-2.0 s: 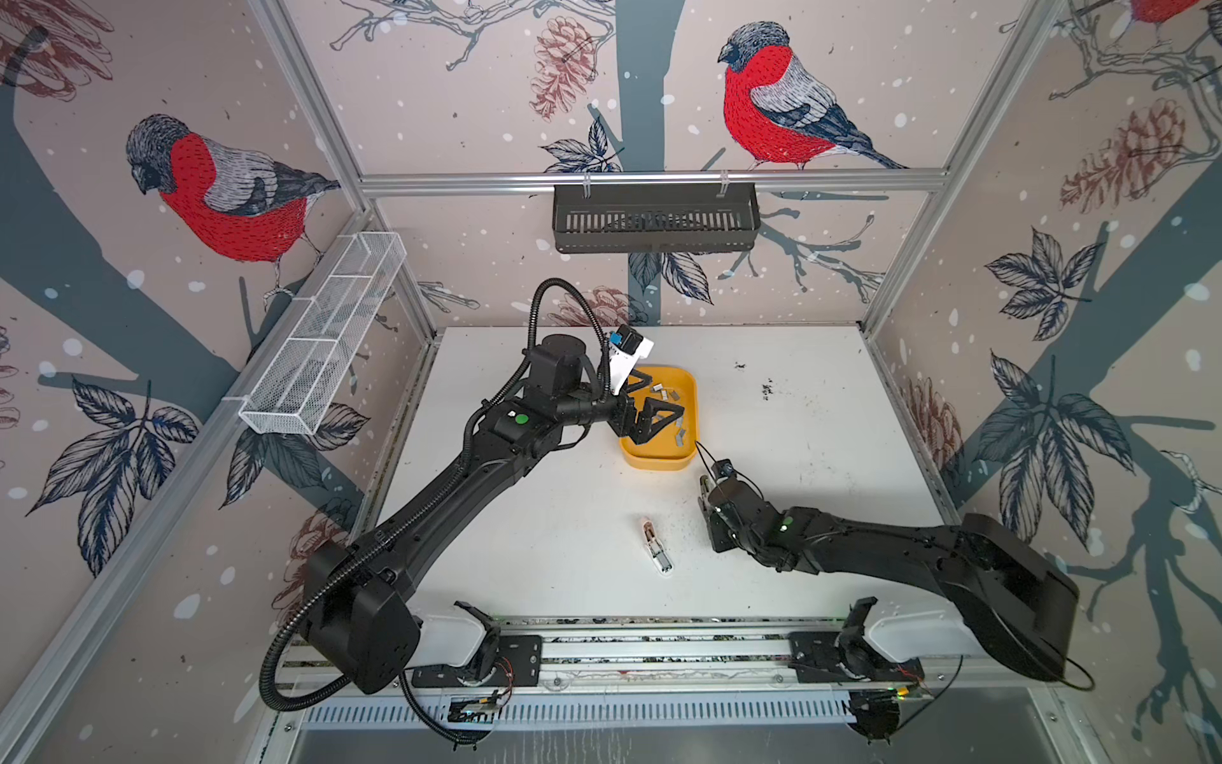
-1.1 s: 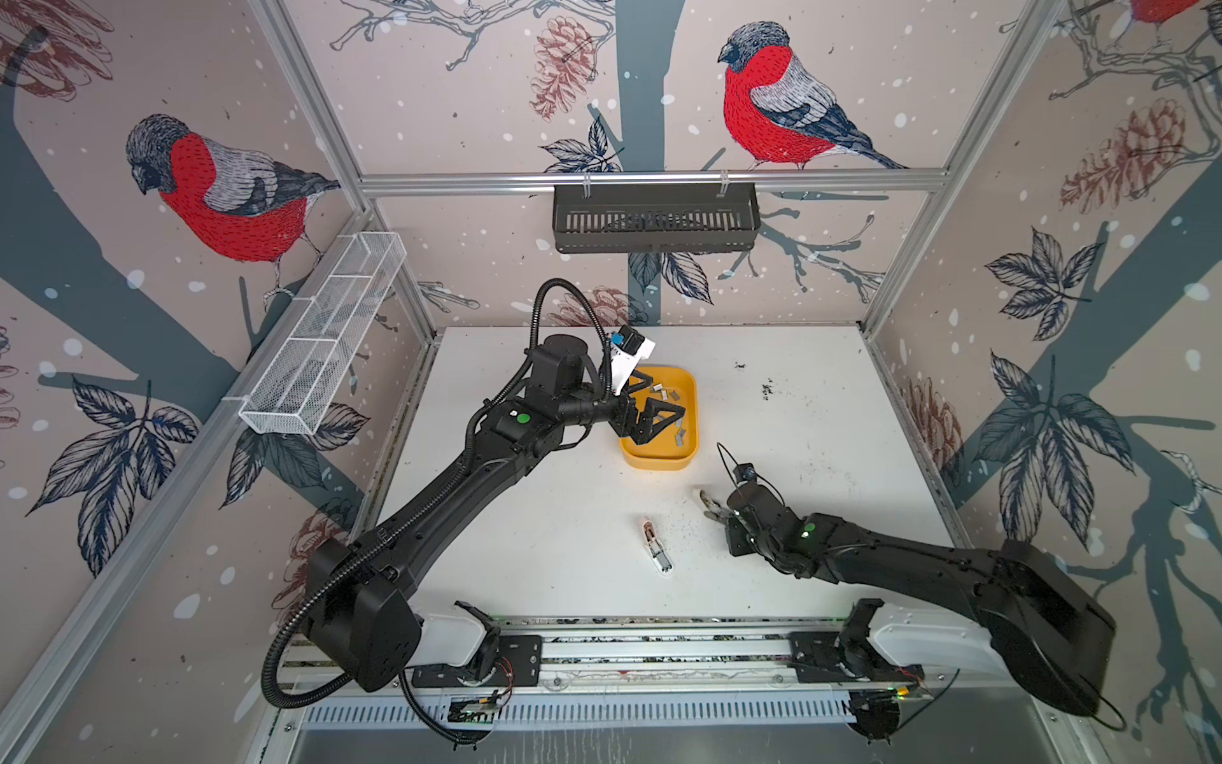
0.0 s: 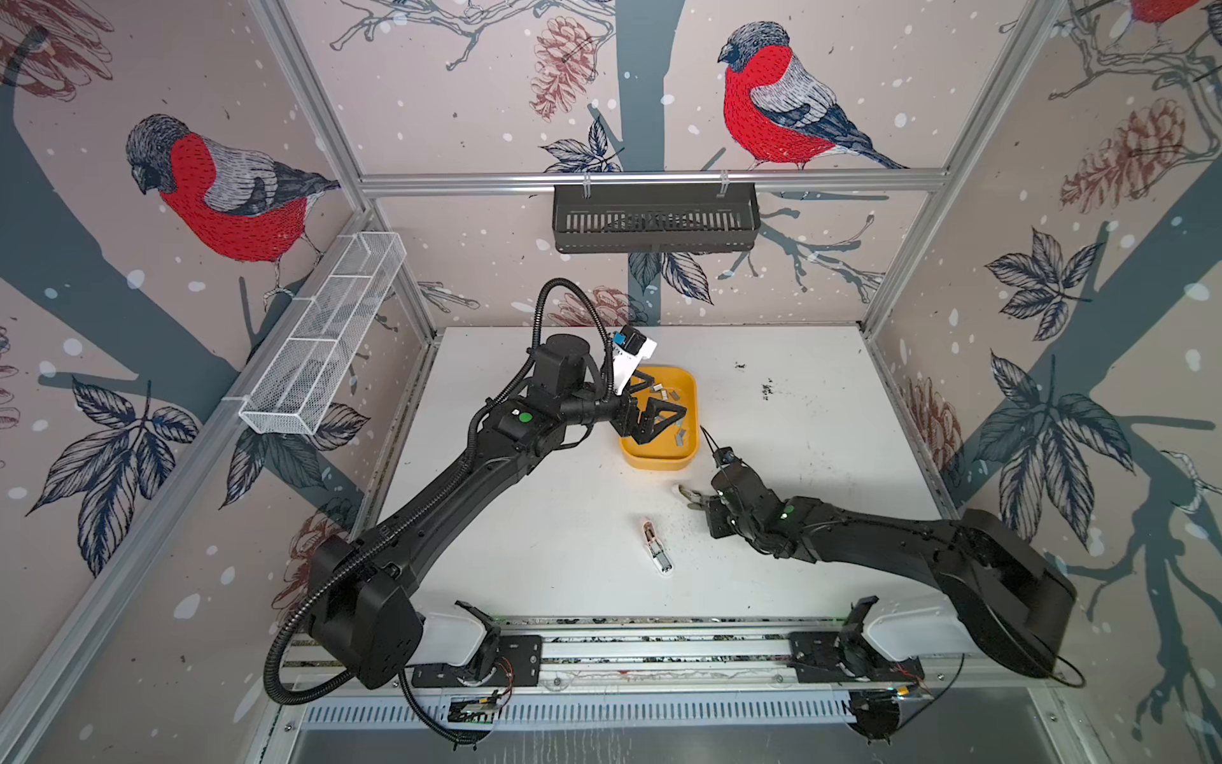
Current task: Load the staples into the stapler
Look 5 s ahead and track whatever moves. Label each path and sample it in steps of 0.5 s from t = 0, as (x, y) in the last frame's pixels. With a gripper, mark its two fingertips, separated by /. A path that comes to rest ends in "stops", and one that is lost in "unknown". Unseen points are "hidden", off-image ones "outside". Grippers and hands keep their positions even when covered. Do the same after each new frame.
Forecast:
left gripper: (687, 411)/(657, 380) (684, 449)/(661, 437) (690, 468)/(675, 458) (696, 475)/(682, 465) (710, 480)/(697, 469) (712, 485)/(699, 472) (714, 487)/(703, 473) (726, 487)/(713, 472) (731, 489)/(719, 474) (735, 492)/(725, 477) (730, 506)/(719, 491)
right gripper: (705, 508)/(708, 500) (720, 502)/(720, 493) (721, 504)/(721, 496) (719, 506)/(719, 498) (717, 503)/(717, 498) (715, 502)/(715, 495) (713, 500)/(715, 493) (715, 500)/(717, 493) (720, 499)/(722, 491) (726, 497)/(728, 488) (732, 493)/(738, 487)

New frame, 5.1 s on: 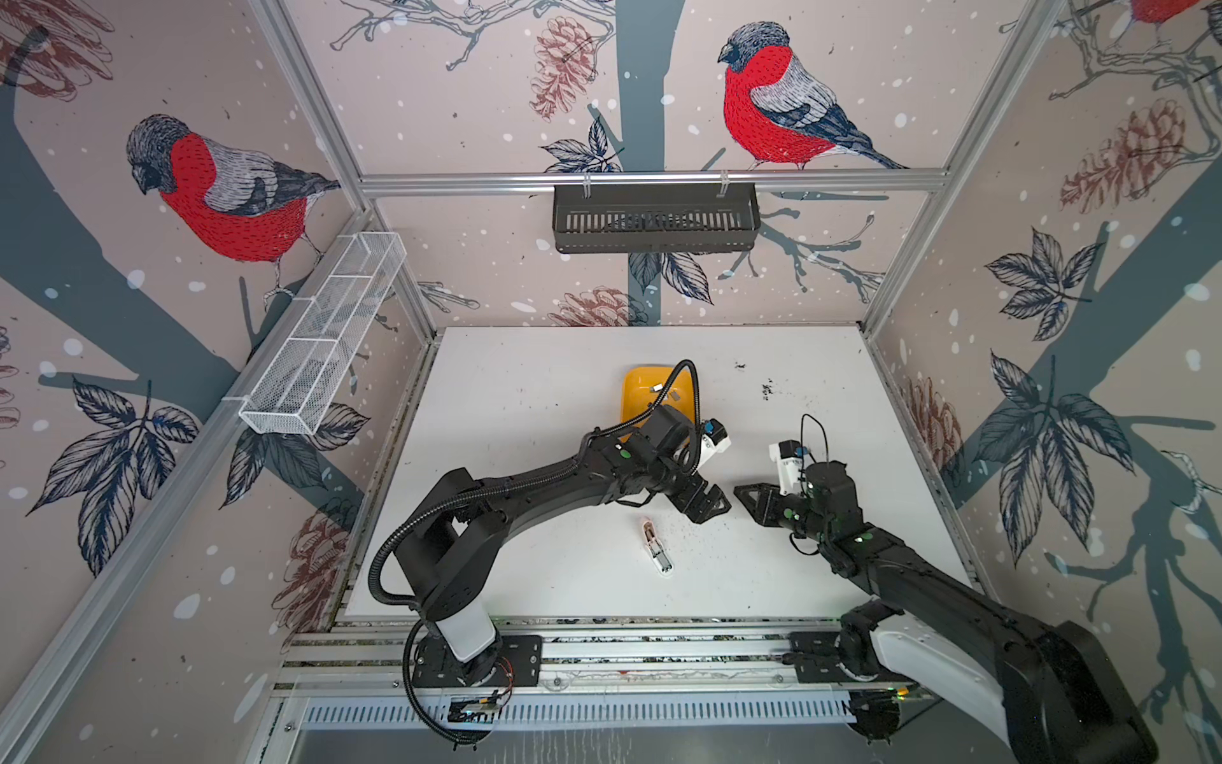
beige mini stapler: hidden (703, 506) (703, 506) (704, 504) (706, 504) (709, 489) (709, 462) (701, 443) (702, 452) stops
left gripper: (729, 508)/(718, 493) (702, 512)/(698, 498) (699, 515)/(697, 499) (702, 512)/(700, 497) (704, 513)/(702, 497) (704, 497)/(700, 482) (703, 473)/(696, 458) (695, 458)/(687, 442) (697, 467)/(689, 450) stops
right gripper: (733, 493)/(739, 487) (719, 491)/(725, 485) (713, 494)/(718, 487) (718, 491)/(723, 485) (732, 491)/(738, 486) (736, 488)/(745, 485) (733, 471)/(743, 469) (722, 443)/(733, 441) stops

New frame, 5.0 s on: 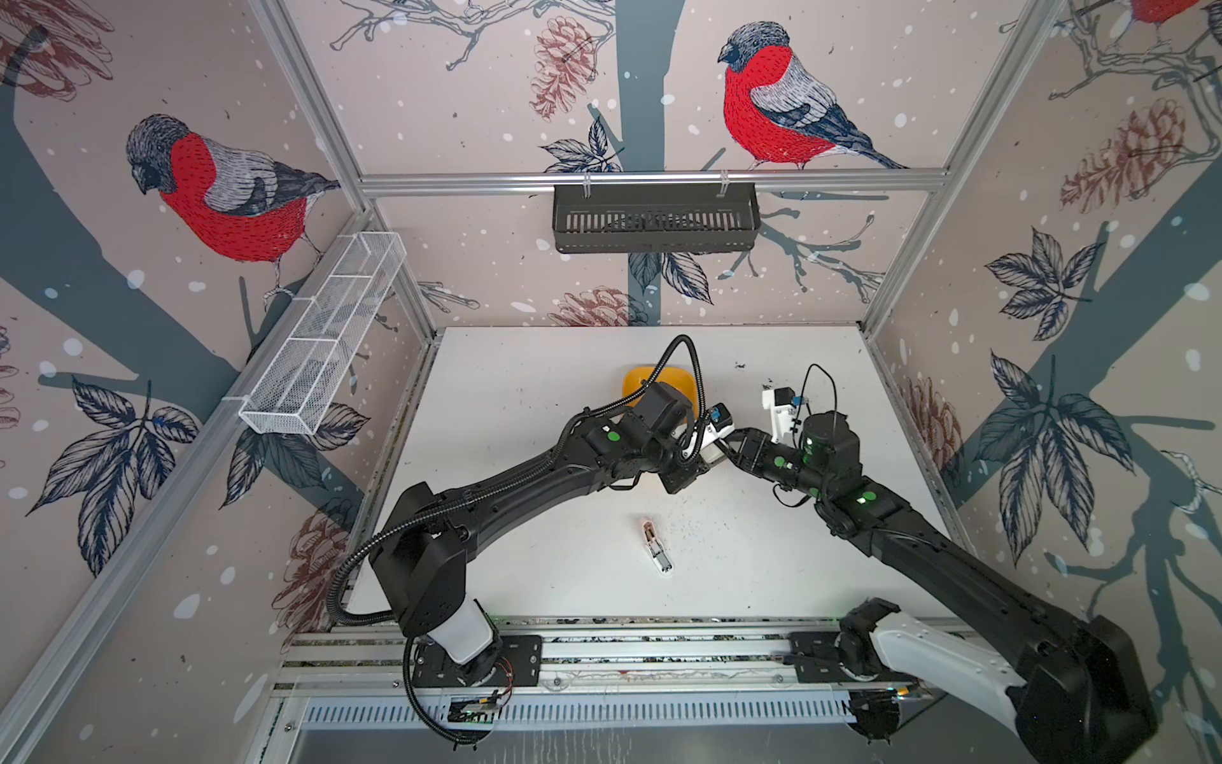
beige mini stapler: (708, 456) (712, 456) (727, 466) (731, 482) stops
left gripper: (703, 470)/(695, 455) (705, 470)/(697, 455) (722, 478)/(716, 462) (729, 489)/(724, 474) (732, 497)/(726, 480) (732, 493)/(726, 476) (720, 488)/(711, 474) (682, 495)/(666, 488) (634, 506)/(611, 508) stops
right gripper: (714, 443)/(726, 435) (722, 441)/(733, 435) (756, 462)/(775, 502) (762, 474)/(780, 514) (764, 475)/(781, 516) (762, 475)/(780, 517) (745, 486)/(765, 526) (704, 520)/(724, 540) (659, 562)/(676, 552) (657, 563)/(670, 556) (660, 554)/(668, 547)

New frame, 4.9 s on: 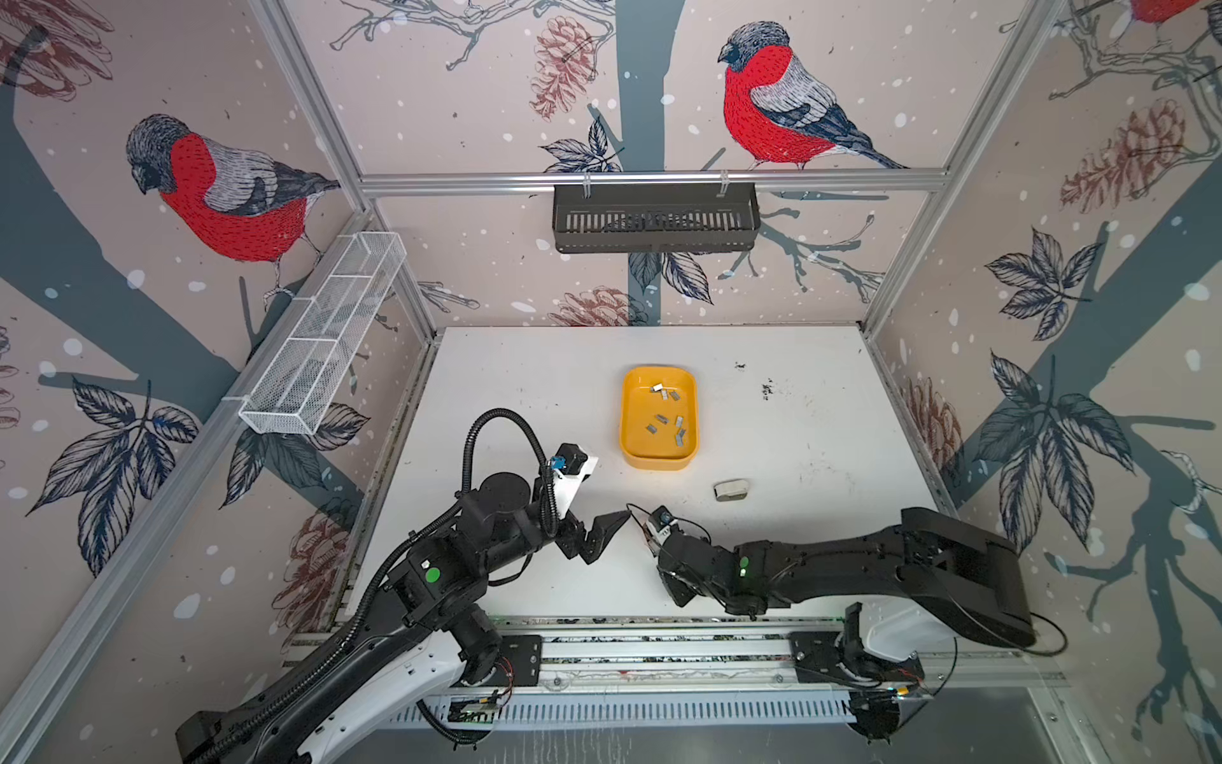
pink mini stapler: (657, 544) (661, 528) stops
left gripper: (630, 512)/(609, 516) (627, 501)/(606, 504) (633, 505)/(613, 503) (643, 513)/(624, 506) (664, 522)/(644, 509) (671, 522)/(652, 507) (677, 518)/(657, 503) (683, 519)/(662, 502) (682, 516)/(661, 497) (683, 514)/(664, 496) (698, 514)/(680, 495)
right gripper: (657, 560)/(666, 554) (667, 537)/(674, 530) (673, 526)/(679, 519) (678, 520)/(683, 514) (686, 513)/(692, 507) (682, 515)/(686, 509) stops

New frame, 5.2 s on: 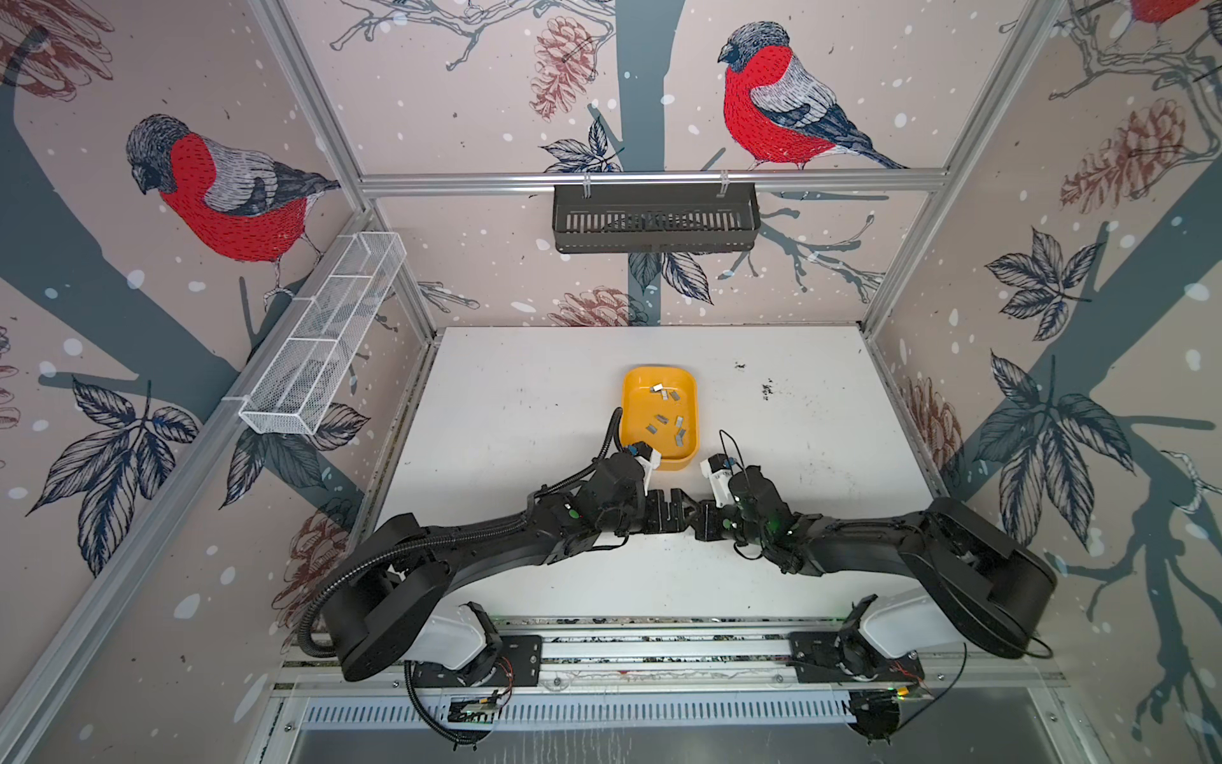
pink mini stapler: (666, 521) hidden hidden hidden hidden hidden (671, 523) (672, 523) (673, 520) (684, 503) (699, 479)
left gripper: (703, 514)/(685, 495) (707, 514)/(692, 495) (708, 514)/(693, 495) (707, 514)/(692, 495) (702, 517)/(689, 497) (685, 528)/(681, 507) (674, 535)/(674, 516) (673, 534)/(673, 515) (673, 532)/(672, 513) (682, 515)/(678, 498) (693, 492)/(688, 477)
right gripper: (678, 518)/(682, 512) (687, 515)/(691, 509) (692, 512)/(696, 504) (690, 510)/(694, 503) (683, 508)/(687, 500) (681, 506)/(687, 500) (680, 506)/(685, 500) (681, 504)/(686, 499) (684, 501)/(689, 495) (700, 488)/(710, 485) (723, 472)/(737, 473)

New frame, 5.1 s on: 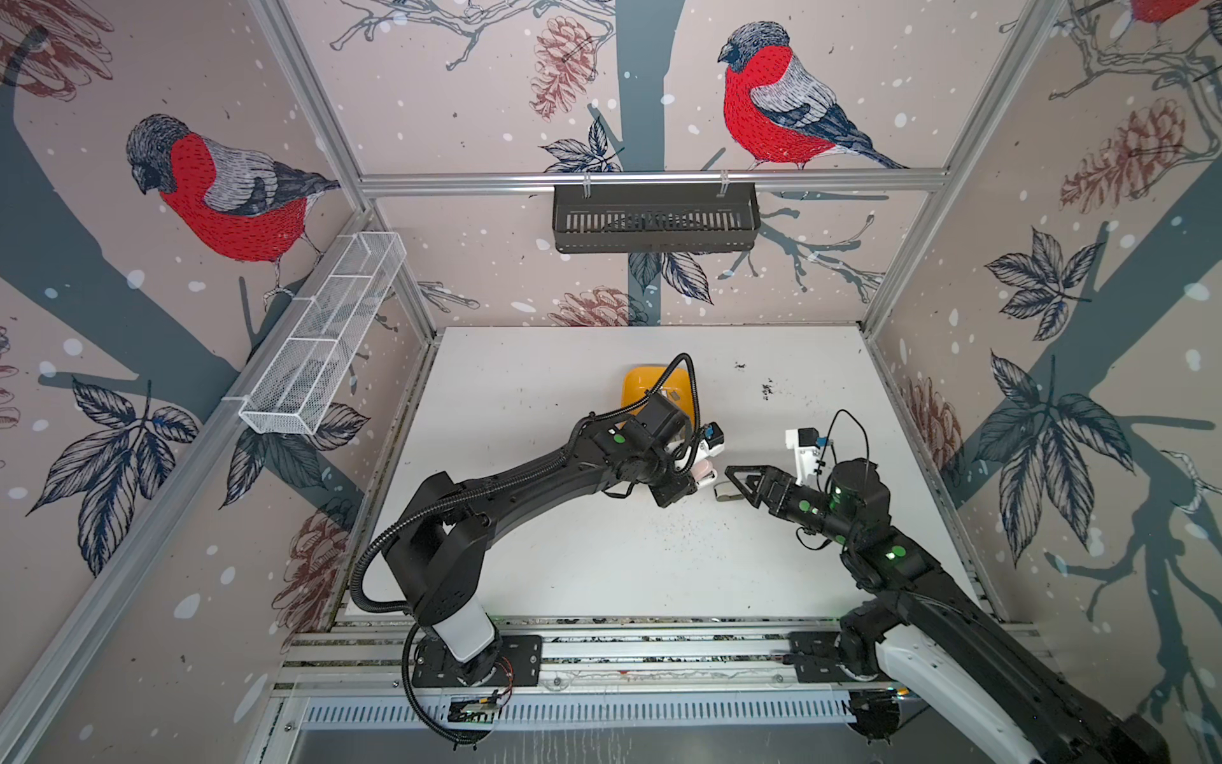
pink mini stapler: (701, 476) (701, 478) (705, 478) (705, 478) (705, 478) (705, 478) (705, 478) (705, 478) (706, 479) (714, 493) (718, 500)
left gripper: (695, 489)/(689, 474) (697, 491)/(689, 476) (701, 493)/(693, 476) (701, 493)/(693, 476) (701, 493)/(693, 476) (701, 493)/(693, 476) (701, 493)/(693, 476) (701, 493)/(694, 476) (703, 495)/(695, 478) (709, 507)/(701, 491) (712, 514)/(705, 499)
right gripper: (726, 470)/(741, 472) (710, 470)/(726, 470) (706, 466)/(720, 464) (705, 466)/(718, 462) (706, 466)/(718, 462) (706, 466)/(718, 462) (707, 466)/(720, 463) (718, 467)/(735, 475) (745, 470)/(769, 510) (773, 487)/(798, 533) (791, 497)/(815, 546)

